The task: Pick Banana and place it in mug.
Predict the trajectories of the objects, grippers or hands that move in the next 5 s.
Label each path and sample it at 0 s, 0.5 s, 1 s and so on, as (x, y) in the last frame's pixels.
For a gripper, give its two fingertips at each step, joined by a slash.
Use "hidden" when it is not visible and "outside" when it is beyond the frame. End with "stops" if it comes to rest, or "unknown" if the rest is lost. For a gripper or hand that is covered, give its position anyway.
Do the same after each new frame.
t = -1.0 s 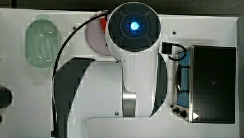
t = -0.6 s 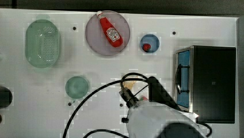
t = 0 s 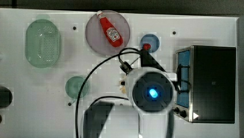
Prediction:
gripper: (143, 87)/(128, 70) (134, 93)/(119, 83) (135, 90)/(122, 83) (131, 88)/(119, 82) (127, 84)/(121, 80) (132, 86)/(125, 82) (135, 88)/(126, 83) (116, 91)/(106, 85) (71, 97)/(63, 91) (70, 98)/(64, 91) (84, 97)/(75, 84)

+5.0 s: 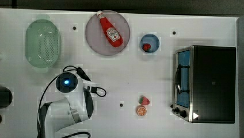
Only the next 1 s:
gripper: (84, 97)/(75, 85) (82, 89)/(72, 73) (102, 85)/(90, 64)

